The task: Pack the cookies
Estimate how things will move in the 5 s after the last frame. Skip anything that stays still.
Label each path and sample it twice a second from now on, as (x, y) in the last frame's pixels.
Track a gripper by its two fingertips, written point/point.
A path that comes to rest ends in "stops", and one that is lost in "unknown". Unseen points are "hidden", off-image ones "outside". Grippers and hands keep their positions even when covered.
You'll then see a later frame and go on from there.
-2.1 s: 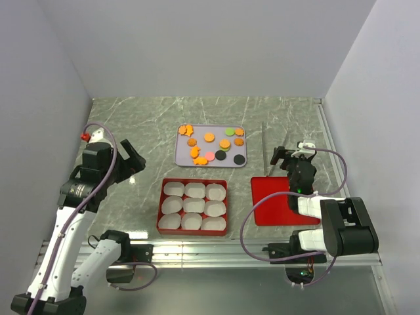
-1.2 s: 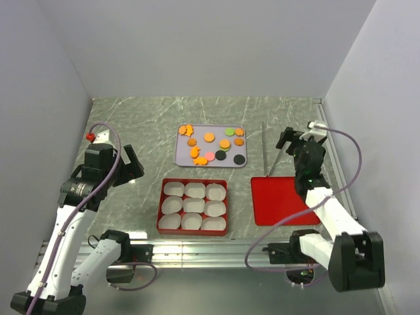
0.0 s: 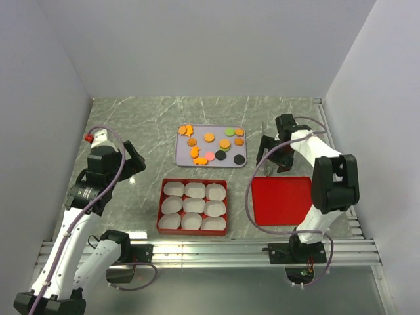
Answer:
metal tongs: (271, 150) (271, 150) (271, 150) (273, 148) (277, 131) (283, 129) (264, 137) (243, 144) (231, 147) stops
robot's right gripper: (257, 165)/(276, 171) (258, 160)/(276, 166) (261, 158)/(279, 163) (266, 158)/(275, 161) (272, 139)/(281, 141) (279, 137)/(289, 140) (255, 144)/(267, 145) (241, 151)/(253, 151) (231, 153)/(242, 152) stops

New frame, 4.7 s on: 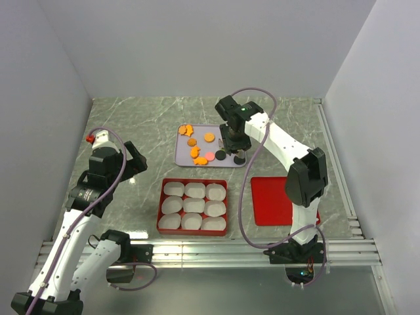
metal tongs: (231, 147) (230, 146) (230, 142) (218, 156) (205, 169) (193, 183) (191, 186) (190, 188) (191, 175) (198, 161) (201, 155)
round orange sandwich cookie: (224, 143) (224, 142) (224, 138) (209, 150) (192, 162) (176, 175) (176, 180) (177, 187) stops
robot's right gripper: (231, 154)/(241, 152) (231, 152)/(239, 151) (231, 148)/(239, 147) (228, 146)/(235, 144) (209, 166)/(217, 162) (197, 188)/(204, 182) (196, 193)/(203, 187) (195, 194)/(205, 185) (192, 183)/(202, 174) (204, 164)/(215, 159) (203, 162)/(213, 157)

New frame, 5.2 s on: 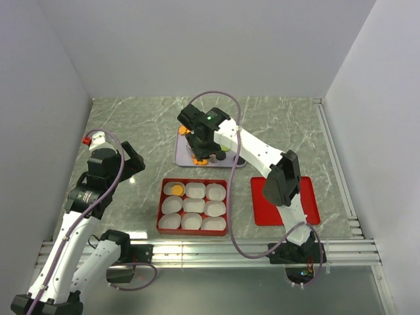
metal tongs: (200, 154) (200, 155) (203, 152) (214, 162) (225, 193) (219, 191) (215, 189) (211, 186) (208, 178) (211, 154) (198, 147)
orange fish-shaped cookie: (195, 152) (195, 152) (195, 146) (198, 151) (203, 180) (201, 179) (199, 184) (198, 191) (196, 198) stops
robot's left gripper: (119, 168)/(141, 157) (120, 168)/(141, 157) (122, 169)/(144, 158) (126, 168)/(148, 160) (129, 165)/(151, 159) stops
robot's right gripper: (203, 160)/(212, 155) (204, 162)/(210, 159) (204, 159)/(210, 156) (219, 169)/(226, 166) (228, 202)/(234, 197) (220, 199)/(226, 195) (220, 198)/(228, 193) (218, 201)/(226, 196) (209, 187)/(218, 182) (213, 163)/(222, 160) (199, 156)/(207, 153)

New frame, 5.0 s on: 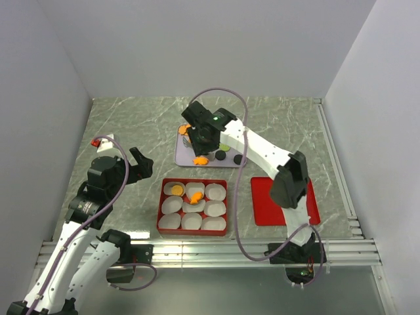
metal tongs: (198, 147) (198, 149) (198, 150) (198, 150) (199, 147) (200, 157) (195, 185) (192, 206) (194, 209) (195, 209) (190, 191)
orange swirl cookie: (192, 142) hidden hidden hidden (190, 135) (184, 144) (173, 172) (169, 195) (172, 200) (178, 207) (178, 207)
robot's right gripper: (199, 155)/(207, 152) (200, 159)/(209, 155) (197, 159)/(207, 156) (201, 158)/(206, 156) (201, 157)/(207, 155) (211, 159)/(218, 157) (200, 200)/(206, 195) (200, 213)/(205, 208) (202, 217)/(207, 212) (201, 216)/(209, 208) (195, 203)/(203, 195)

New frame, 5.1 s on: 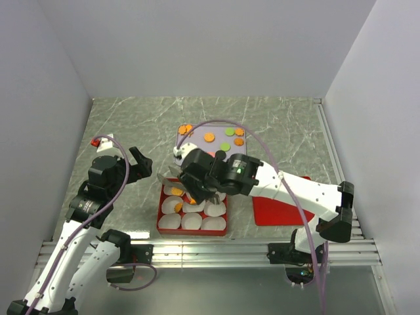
metal tongs: (189, 188) (209, 150) (213, 160) (212, 165) (211, 165) (212, 166) (211, 159) (210, 162) (208, 164) (205, 165) (204, 162)
orange fish-shaped cookie: hidden (201, 161) (201, 161) (200, 160) (201, 159) (201, 159) (195, 159) (195, 159) (195, 159) (196, 158) (194, 155)
robot's right gripper: (193, 195)/(202, 188) (210, 158)/(220, 154) (216, 170)/(226, 165) (215, 173)/(225, 168) (215, 174)/(223, 170) (216, 173)/(221, 170) (212, 162)/(216, 160) (213, 172)/(221, 168) (208, 171)/(217, 167) stops

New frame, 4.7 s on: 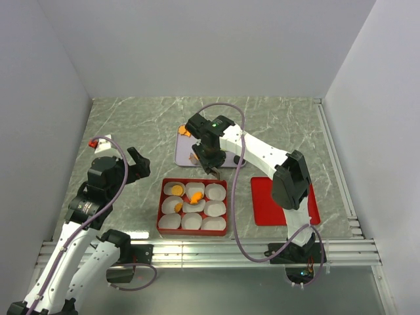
metal tongs: (205, 165) (203, 159) (205, 159) (196, 194) (192, 214) (192, 219) (193, 221) (191, 217) (196, 192) (215, 163) (230, 153)
orange fish-shaped cookie: (196, 157) (194, 153) (190, 149) (177, 187) (169, 209) (169, 216) (171, 220) (173, 224) stops
robot's right gripper: (209, 173)/(215, 170) (206, 166)/(212, 163) (208, 164)/(214, 162) (201, 209)/(206, 203) (197, 221)/(202, 215) (199, 226)/(204, 220) (198, 226)/(203, 220) (198, 226)/(204, 218) (194, 203)/(201, 196) (217, 165)/(225, 161) (233, 159)/(242, 156)

